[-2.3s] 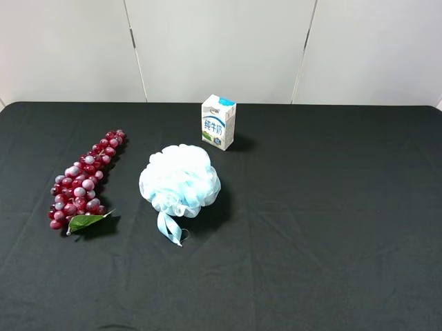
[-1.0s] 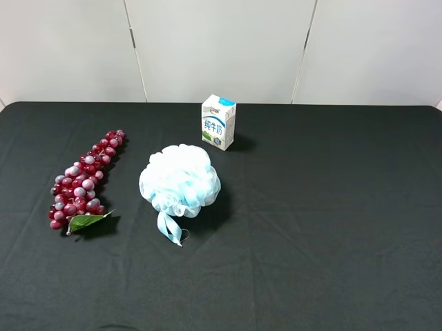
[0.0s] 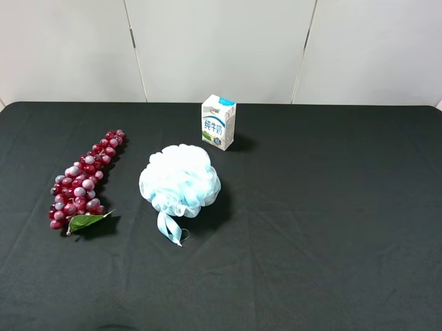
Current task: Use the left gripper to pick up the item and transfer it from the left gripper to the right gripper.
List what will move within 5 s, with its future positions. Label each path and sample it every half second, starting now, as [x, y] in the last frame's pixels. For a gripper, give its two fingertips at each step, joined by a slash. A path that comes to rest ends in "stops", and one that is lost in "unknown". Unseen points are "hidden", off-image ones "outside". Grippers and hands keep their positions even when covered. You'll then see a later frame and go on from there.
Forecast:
bunch of red grapes with green leaf: [84, 183] [84, 183] [84, 183] [84, 183] [84, 183] [84, 183] [81, 182] [78, 180] [71, 175] [46, 156] [30, 140]
left gripper: outside [0, 178]/[8, 171] [1, 197]/[56, 189] [14, 205]/[82, 199] [32, 208]/[95, 205] [49, 210]/[109, 211] [48, 203]/[99, 202] [46, 195]/[89, 193] [41, 184]/[76, 181] [15, 157]/[48, 159] [1, 140]/[25, 145]

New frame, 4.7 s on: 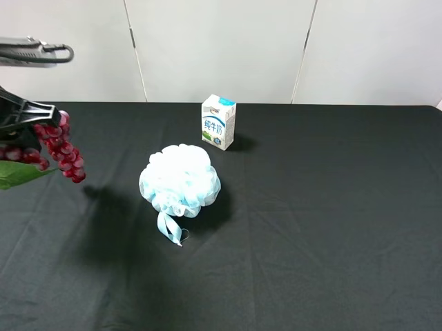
bunch of red grapes with green leaf: [35, 148] [27, 134] [43, 115] [85, 111] [139, 120] [158, 114] [162, 113] [166, 112] stops
left gripper: [3, 146]/[36, 149] [1, 136]/[19, 142] [21, 114]/[44, 124] [69, 112]/[90, 127] [127, 116]/[140, 136] [144, 107]/[155, 128] [150, 106]/[161, 127] [155, 105]/[166, 126] [159, 105]/[170, 126] stops
right gripper: outside outside outside outside outside outside outside outside [206, 155]/[245, 110] [186, 152]/[218, 110] [176, 147]/[207, 109]

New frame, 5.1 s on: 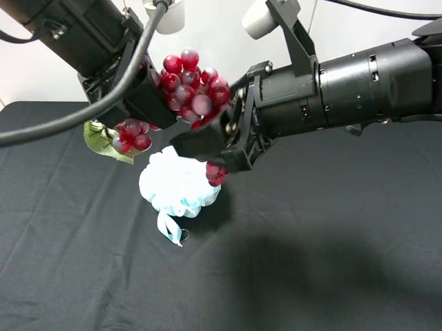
bunch of red grapes with green leaf: [168, 110] [174, 112] [182, 118] [189, 124] [197, 130] [197, 128] [199, 127] [202, 126] [203, 125] [204, 125] [210, 122]
left gripper: [159, 105]/[170, 126] [158, 101]/[167, 123] [130, 84]/[147, 121] [102, 67]/[127, 118] [75, 50]/[107, 116] [23, 61]/[57, 128] outside outside outside outside outside
right gripper: [173, 146]/[204, 109] [184, 135]/[198, 116] [187, 134]/[199, 116] [189, 132]/[201, 115] [192, 131]/[203, 115] [192, 129]/[203, 114] [193, 127]/[204, 112] [195, 125]/[205, 111] [196, 123]/[206, 109] [197, 123]/[206, 109] [203, 121]/[212, 107]

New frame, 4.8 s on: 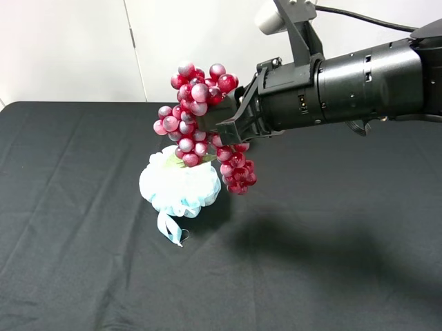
bunch of red grapes with green leaf: [204, 125] [216, 120] [227, 114] [257, 106] [285, 144] [295, 174] [298, 186] [296, 199] [300, 199] [303, 200] [306, 200]
right gripper: [197, 123]/[207, 109] [209, 119]/[217, 106] [221, 115]/[228, 103] [252, 99]/[258, 90] [279, 134]/[284, 124] [290, 175]/[295, 162] [292, 196]/[304, 184] [284, 193]/[329, 192] [311, 168]/[353, 168] [337, 144]/[377, 144] [355, 127]/[394, 128]

